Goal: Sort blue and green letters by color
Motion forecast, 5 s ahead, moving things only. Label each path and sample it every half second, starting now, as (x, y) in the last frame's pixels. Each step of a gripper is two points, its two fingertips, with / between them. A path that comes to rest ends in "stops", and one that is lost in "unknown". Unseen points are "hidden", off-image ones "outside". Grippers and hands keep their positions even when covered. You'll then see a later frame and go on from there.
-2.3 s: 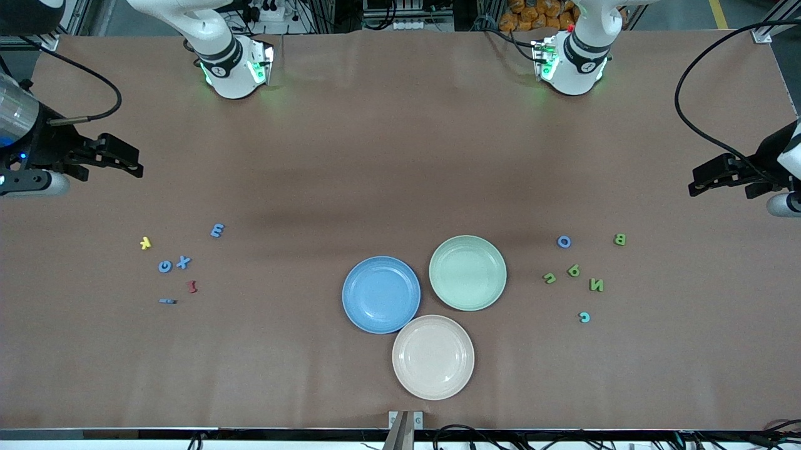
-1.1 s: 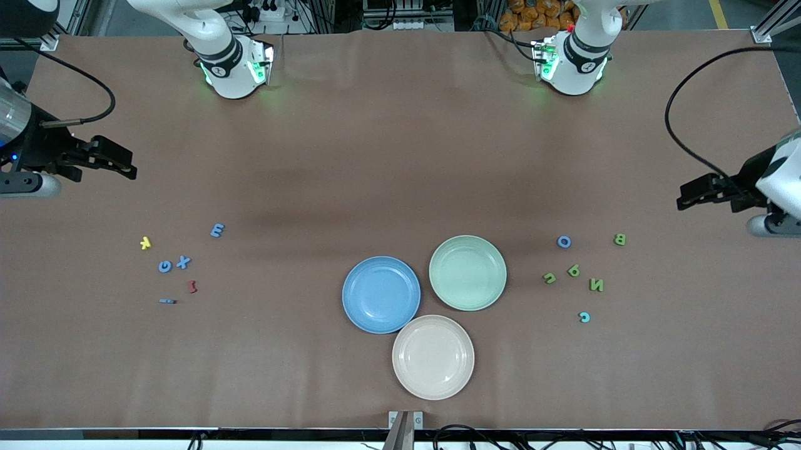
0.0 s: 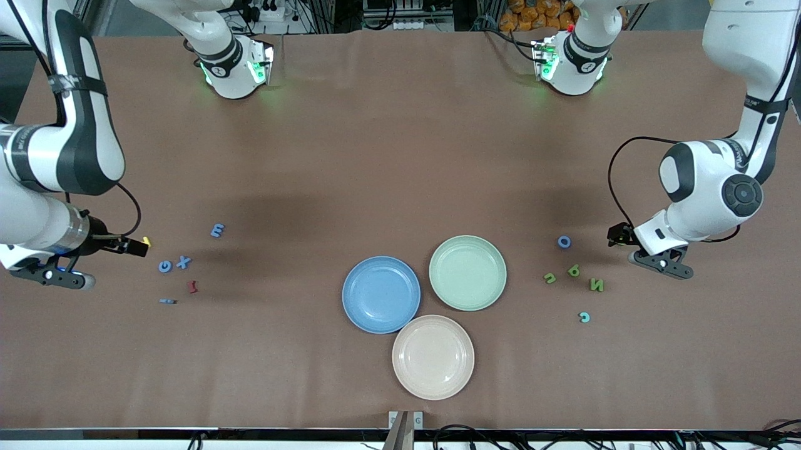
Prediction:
blue letter E: (218, 230) (218, 230) (218, 230) (218, 230) (218, 230) (218, 230) (218, 230) (224, 233) (256, 241) (315, 257) (352, 277)
green letter B: (619, 239) (619, 239) (619, 239) (619, 239) (619, 239) (609, 245) (556, 252) (499, 259) (477, 268) stops
robot's left gripper: (611, 245)/(645, 256) (614, 239)/(644, 254) (609, 237)/(639, 252) (612, 239)/(636, 251) (617, 242)/(626, 247) (615, 247)/(625, 251) (553, 257)/(564, 259) (497, 264)/(507, 264) (472, 271)/(494, 267) (519, 282)/(554, 281) (570, 284)/(606, 287)
robot's right gripper: (103, 243)/(143, 252) (159, 234)/(189, 248) (200, 223)/(225, 238) (206, 222)/(232, 236) (201, 224)/(228, 236) (202, 224)/(229, 236) (212, 229)/(223, 234) (213, 233)/(221, 236) (245, 241)/(252, 246) (312, 253)/(317, 260) (342, 276)/(346, 284)

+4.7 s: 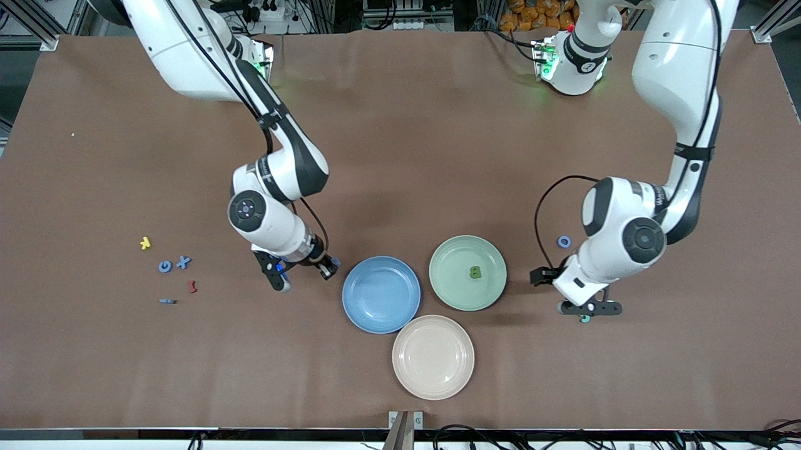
blue letter E: (334, 262) (360, 283) (378, 297) stops
green letter N: hidden hidden (597, 285) (597, 285) (597, 285) (572, 282) (533, 278) (494, 274) (454, 280) (447, 282) (447, 283)
robot's left gripper: (535, 283)/(570, 284) (583, 283)/(620, 287) (584, 283)/(619, 287) (580, 282)/(612, 286) (591, 286)/(605, 288) (596, 289)/(609, 291) (557, 286)/(569, 287) (491, 275)/(503, 273) (472, 274)/(495, 267) (502, 284)/(535, 279) (528, 282)/(560, 276)
robot's right gripper: (328, 260)/(333, 267) (344, 277)/(349, 290) (336, 269)/(350, 299) (260, 269)/(287, 288) (213, 281)/(241, 300) (165, 302)/(185, 324) (160, 295)/(176, 319) (148, 277)/(167, 304) (140, 279)/(144, 312) (148, 283)/(147, 316) (158, 287)/(154, 320)

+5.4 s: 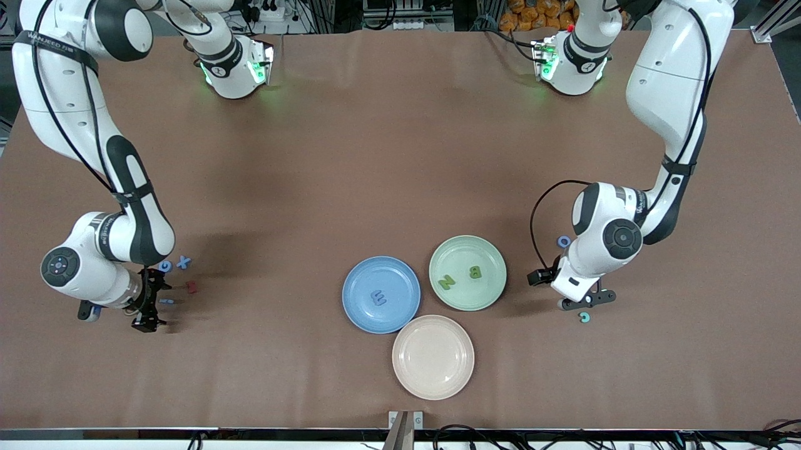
blue block letter: (168, 301) (168, 301) (168, 305) (172, 308) (196, 304) (270, 298) (336, 294) (379, 296) (397, 302) stops
robot's left gripper: (534, 283)/(565, 276) (534, 282)/(560, 277) (546, 282)/(556, 280) (551, 284)/(560, 283) (544, 286)/(554, 285) (484, 274)/(493, 271) (478, 278)/(502, 271) (514, 284)/(548, 279) (554, 283)/(588, 283) (563, 279)/(595, 279) (558, 274)/(590, 275)
robot's right gripper: (167, 289)/(162, 322) (168, 290)/(163, 321) (169, 304)/(166, 316) (169, 309)/(168, 312) (196, 303)/(197, 306) (270, 296)/(272, 299) (337, 296)/(339, 300) (389, 288)/(391, 294) (371, 284)/(379, 309) (298, 292)/(314, 314) (223, 277)/(244, 295)

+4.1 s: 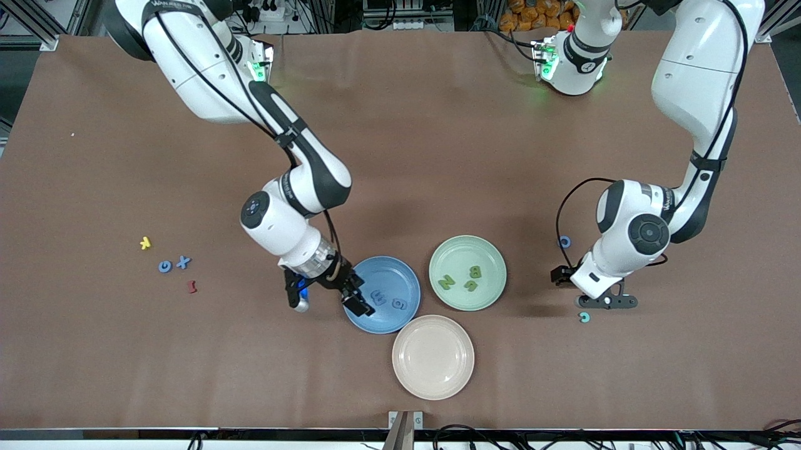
blue letter X: (184, 262) hidden hidden hidden hidden hidden (185, 261) (206, 264) (252, 269) (301, 272) (338, 271)
robot's left gripper: (558, 283)/(592, 283) (562, 278)/(595, 278) (557, 273)/(588, 274) (564, 274)/(577, 275) (569, 276)/(580, 277) (564, 283)/(575, 283) (514, 276)/(525, 274) (476, 266)/(487, 263) (509, 277)/(542, 273) (585, 285)/(622, 284) (676, 280)/(717, 279)
robot's right gripper: (362, 285)/(372, 312) (287, 291)/(303, 311) (209, 277)/(232, 293) (180, 263)/(207, 275) (170, 258)/(198, 266) (173, 258)/(201, 266) (180, 263)/(195, 267) (196, 263)/(204, 266) (247, 267)/(255, 272) (309, 275)/(315, 282) (359, 272)/(364, 282)

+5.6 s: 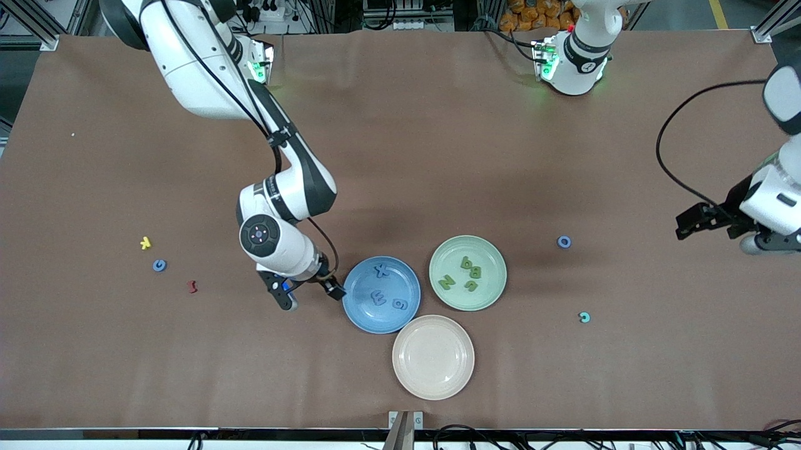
blue letter G: (159, 265) hidden hidden hidden hidden hidden (161, 265) (199, 265) (268, 264) (341, 265) (373, 280)
robot's left gripper: (681, 237)/(728, 236) (677, 203)/(728, 202) (664, 187)/(717, 189) (670, 159)/(726, 161) (663, 159)/(718, 161) (674, 163)/(729, 164) (677, 167)/(732, 167) (667, 172)/(720, 172) (660, 176)/(713, 176) stops
robot's right gripper: (323, 264)/(342, 290) (231, 274)/(260, 292) (193, 275)/(224, 285) (151, 272)/(184, 274) (144, 271)/(176, 269) (142, 266)/(173, 265) (153, 267)/(165, 267) (188, 268)/(199, 270) (254, 265)/(265, 270) (342, 262)/(351, 269) (361, 266)/(376, 281)

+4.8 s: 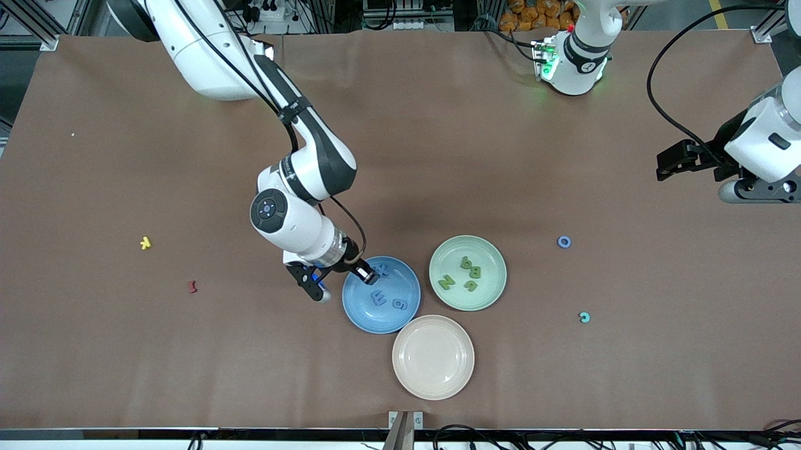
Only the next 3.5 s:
robot's right gripper: (366, 266)/(377, 276) (346, 263)/(371, 283) (251, 273)/(283, 285) (210, 268)/(244, 276) (193, 251)/(228, 257) (163, 224)/(200, 231) (147, 197)/(190, 202) (110, 164)/(159, 165)

